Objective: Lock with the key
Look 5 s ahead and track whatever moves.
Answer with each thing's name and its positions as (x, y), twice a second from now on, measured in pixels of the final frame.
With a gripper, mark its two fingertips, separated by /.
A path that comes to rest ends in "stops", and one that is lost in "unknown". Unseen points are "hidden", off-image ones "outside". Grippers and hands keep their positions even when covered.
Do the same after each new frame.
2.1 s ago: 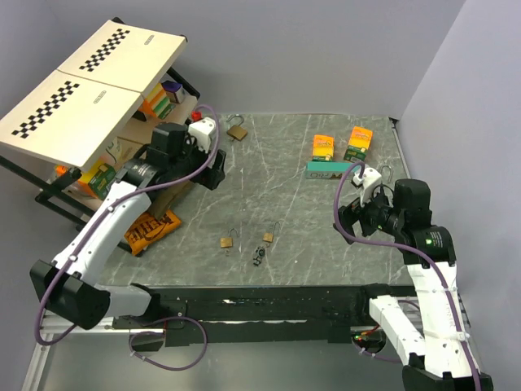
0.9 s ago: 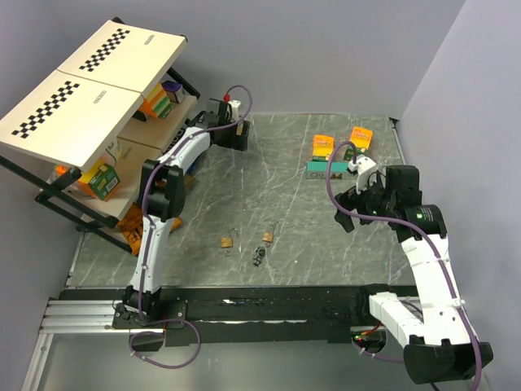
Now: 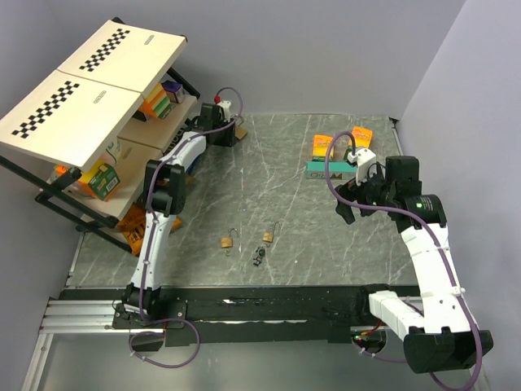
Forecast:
large brass padlock: (236, 129) (238, 129) hidden hidden (240, 129) (240, 129) (241, 132) (248, 149) (254, 163) stops
small silver key: hidden hidden hidden hidden (252, 130) (252, 130) (253, 133) (260, 150) (261, 168) (251, 173) (251, 173)
robot's left gripper: (226, 142)/(235, 143) (232, 141)/(233, 141) (242, 149)/(242, 149) (239, 151)/(252, 157) (226, 133)/(239, 134) (234, 139)/(239, 139) (241, 142)/(241, 142) (248, 163)/(248, 163) (239, 172)/(254, 175) (241, 150)/(262, 157) (243, 162)/(263, 170)
robot's right gripper: (337, 209)/(361, 193) (337, 209)/(361, 193) (338, 208)/(362, 193) (338, 209)/(362, 193) (338, 209)/(361, 193) (337, 209)/(361, 193) (338, 207)/(361, 192) (338, 207)/(362, 192) (339, 207)/(362, 191) (337, 201)/(361, 188) (338, 195)/(363, 183)

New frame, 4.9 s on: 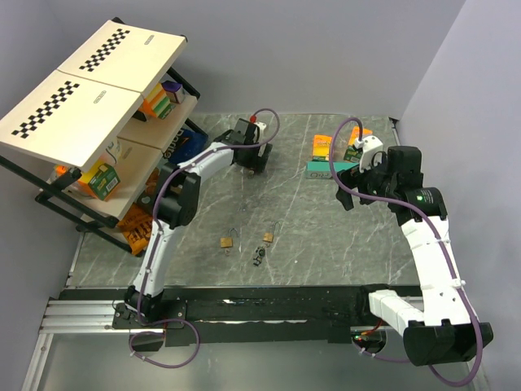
large brass padlock: (255, 162) (255, 162) (255, 163) (255, 165) (259, 155) (263, 155) (266, 153) (269, 153) (278, 156) (278, 166) (281, 191)
small silver key: (251, 173) (251, 173) (251, 173) (253, 175) (261, 165) (266, 168) (269, 166) hidden hidden hidden hidden
robot's left gripper: (243, 162)/(263, 170) (246, 160)/(265, 168) (250, 161)/(265, 166) (248, 167)/(264, 169) (256, 155)/(272, 152) (262, 158)/(275, 150) (268, 155)/(280, 144) (270, 154)/(281, 142) (265, 155)/(281, 139) (239, 143)/(258, 147) (245, 171)/(248, 199)
robot's right gripper: (338, 195)/(363, 183) (338, 195)/(363, 183) (337, 195)/(362, 183) (330, 178)/(355, 170) (311, 164)/(333, 168) (274, 159)/(296, 163) (270, 155)/(291, 159) (271, 153)/(280, 155) (276, 157)/(280, 157) (286, 167)/(289, 166) (292, 194)/(293, 191)

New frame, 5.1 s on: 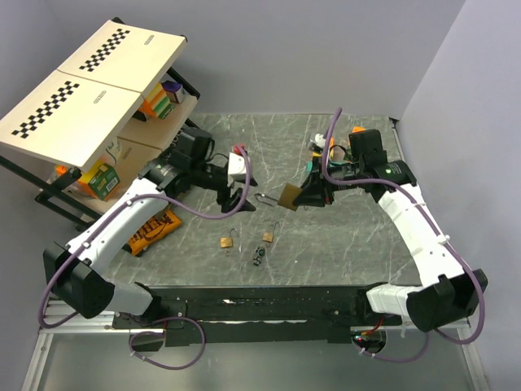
large brass padlock: (282, 197) (285, 209) (286, 211) (286, 211) (286, 210) (286, 210) (285, 208) (283, 207) (286, 202) stops
robot's left gripper: (256, 185)/(255, 207) (266, 205)/(265, 214) (264, 207)/(262, 217) (265, 212)/(263, 220) (265, 212)/(264, 219) (265, 216)/(264, 217) (262, 221)/(262, 222) (265, 212)/(265, 213) (270, 206)/(270, 207) stops
robot's right gripper: (292, 201)/(293, 198) (293, 211)/(294, 207) (295, 216)/(295, 211) (294, 215)/(295, 211) (294, 213)/(294, 209) (292, 218)/(294, 205) (296, 213)/(302, 192) (300, 218)/(307, 190) (296, 219)/(298, 192) (290, 212)/(289, 200) (286, 207)/(285, 201)

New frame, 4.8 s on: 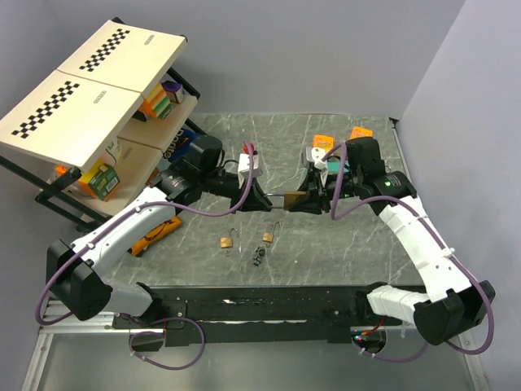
large brass padlock: (288, 200) (285, 199) (283, 197) (283, 196) (282, 187) (289, 161) (283, 144) (275, 137) (271, 135) (270, 136) (267, 141)
robot's left gripper: (271, 206)/(271, 207) (271, 206)/(271, 206) (273, 205)/(273, 206) (276, 205)/(276, 206) (270, 196)/(270, 198) (262, 154)/(271, 163) (266, 144)/(274, 130) (269, 145)/(277, 128) (276, 149)/(284, 132) (277, 146)/(283, 132) (266, 152)/(274, 140)
robot's right gripper: (287, 208)/(287, 203) (283, 206)/(283, 201) (280, 204)/(280, 199) (280, 204)/(280, 200) (278, 198)/(278, 193) (287, 171)/(289, 168) (280, 149)/(284, 146) (271, 145)/(276, 142) (269, 141)/(273, 139) (268, 139)/(273, 137) (273, 149)/(290, 136)

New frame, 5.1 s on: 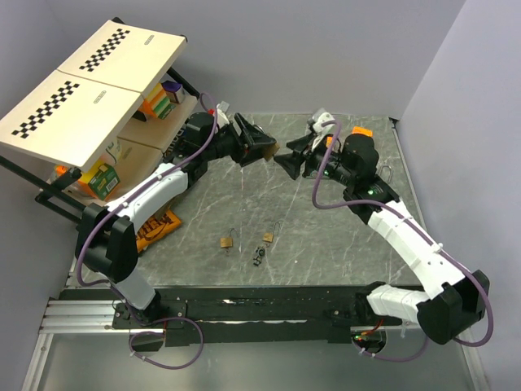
large brass padlock: (265, 143) (266, 144) (267, 144) (268, 144) (259, 136) (239, 152) (215, 182) (206, 199) stops
small silver key: (275, 158) (275, 159) (276, 158) (279, 158) (282, 170) (282, 174) (266, 177) (248, 184) (235, 193) (229, 202) (228, 205)
robot's left gripper: (266, 153)/(274, 140) (266, 153)/(275, 141) (268, 154)/(276, 142) (267, 150)/(276, 137) (265, 148)/(274, 134) (233, 150)/(247, 141) (202, 191)/(220, 192) (198, 203)/(216, 203) (198, 208)/(216, 208) (197, 209)/(217, 209) (198, 205)/(221, 204)
robot's right gripper: (274, 157)/(286, 144) (273, 166)/(279, 159) (274, 160)/(279, 155) (277, 155)/(277, 155) (283, 164)/(283, 164) (283, 175)/(283, 175) (268, 181)/(268, 181) (251, 186)/(251, 186) (237, 195)/(237, 195) (231, 204)/(231, 204) (229, 205)/(229, 205)

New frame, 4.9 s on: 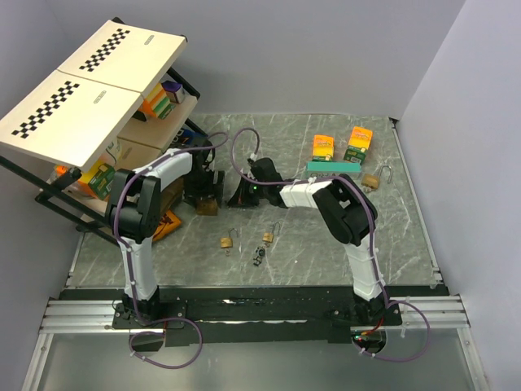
robot's left gripper: (197, 207)/(220, 207) (198, 204)/(221, 203) (196, 197)/(220, 195) (197, 181)/(222, 179) (203, 150)/(226, 151) (204, 137)/(228, 138) (201, 133)/(223, 130) (198, 140)/(220, 134) (196, 139)/(217, 132) stops
robot's right gripper: (229, 205)/(229, 205) (226, 208)/(227, 208) (223, 208)/(229, 210) (242, 177)/(257, 178) (328, 160)/(352, 165) (364, 182)/(388, 190) (365, 179)/(387, 186) (365, 176)/(385, 182) (364, 177)/(386, 183) (363, 178)/(386, 183) (367, 183)/(382, 186)

